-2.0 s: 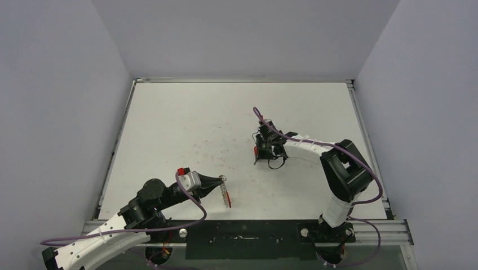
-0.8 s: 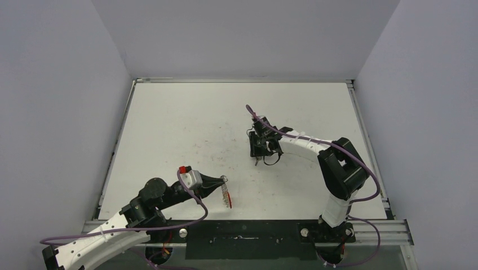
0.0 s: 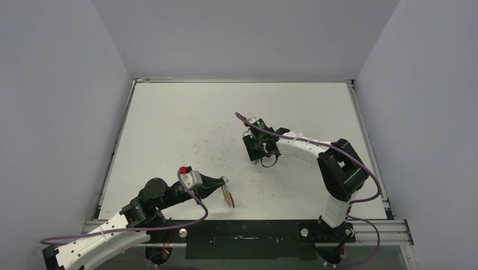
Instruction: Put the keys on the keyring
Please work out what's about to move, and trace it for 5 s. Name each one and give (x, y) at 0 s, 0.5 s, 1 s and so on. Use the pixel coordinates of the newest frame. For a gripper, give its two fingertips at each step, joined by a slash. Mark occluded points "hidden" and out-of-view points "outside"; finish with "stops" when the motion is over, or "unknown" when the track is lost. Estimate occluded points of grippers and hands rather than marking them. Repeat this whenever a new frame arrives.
robot's right gripper: (251, 157)/(258, 154) (251, 148)/(256, 144) (251, 154)/(254, 151) (255, 156)/(255, 156) (255, 154)/(255, 154) (257, 155)/(258, 154) (256, 154)/(260, 148) (251, 153)/(256, 148) (254, 138)/(273, 130) (261, 133)/(277, 134) (288, 113)/(310, 116)

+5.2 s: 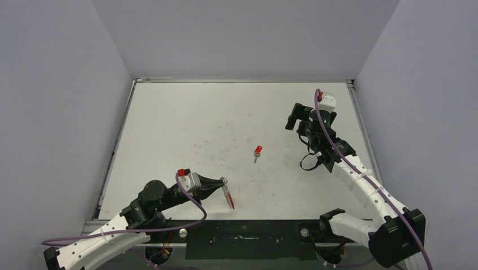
red-headed key: (258, 154) (258, 154) (258, 154) (258, 154) hidden hidden (250, 168) (240, 184) (235, 186) stops
robot's right gripper: (289, 117)/(311, 123) (259, 146)/(275, 149) (250, 154)/(259, 154) (253, 154)/(255, 154) (261, 150)/(261, 150) (271, 147)/(271, 147) (249, 164)/(249, 164) (237, 182)/(237, 182) (232, 184)/(232, 184) (229, 184)/(229, 184) (231, 180)/(231, 180)

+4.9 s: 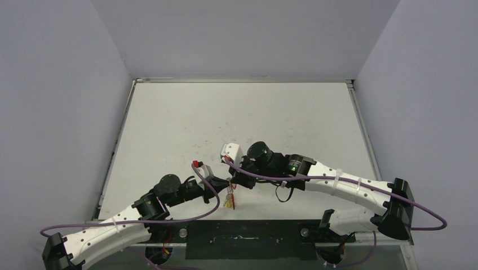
robot's right gripper: (231, 180)/(231, 180) (231, 179)/(231, 179) (234, 178)/(240, 165) (238, 181)/(243, 164) (233, 189)/(232, 180) (232, 190)/(232, 190) (232, 183)/(232, 183) (236, 183)/(236, 183) (234, 187)/(234, 187) stops

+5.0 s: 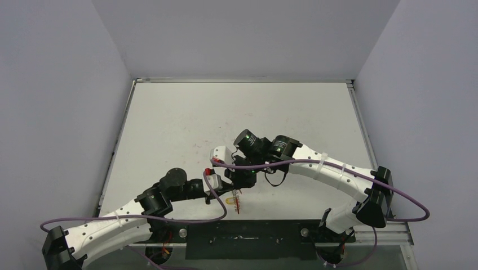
robot's left gripper: (235, 188)/(235, 188) (233, 188)/(233, 188) (234, 186)/(234, 186) (234, 187)/(234, 187) (228, 180)/(229, 184) (232, 183)/(233, 187) (235, 184)/(236, 186) stops
robot's right gripper: (234, 188)/(234, 187) (240, 183)/(240, 174) (235, 185)/(235, 180) (233, 184)/(233, 184) stops

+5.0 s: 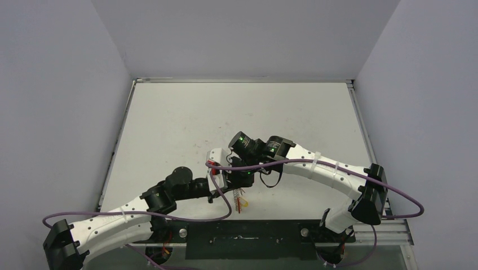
robot's right gripper: (234, 187)/(234, 187) (237, 185)/(238, 174) (240, 190)/(239, 178) (233, 187)/(232, 179) (235, 185)/(235, 184) (235, 188)/(235, 187) (235, 192)/(235, 185) (234, 187)/(233, 180) (232, 188)/(232, 188) (235, 181)/(235, 181) (233, 187)/(233, 187)

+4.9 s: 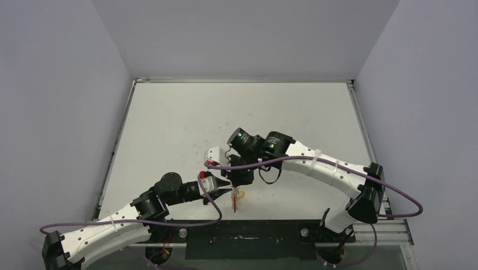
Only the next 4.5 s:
robot's right gripper: (233, 185)/(233, 185) (234, 188)/(234, 188) (234, 188)/(234, 185) (241, 184)/(242, 172) (234, 183)/(233, 177) (234, 184)/(234, 184) (238, 177)/(238, 177) (237, 184)/(237, 184) stops

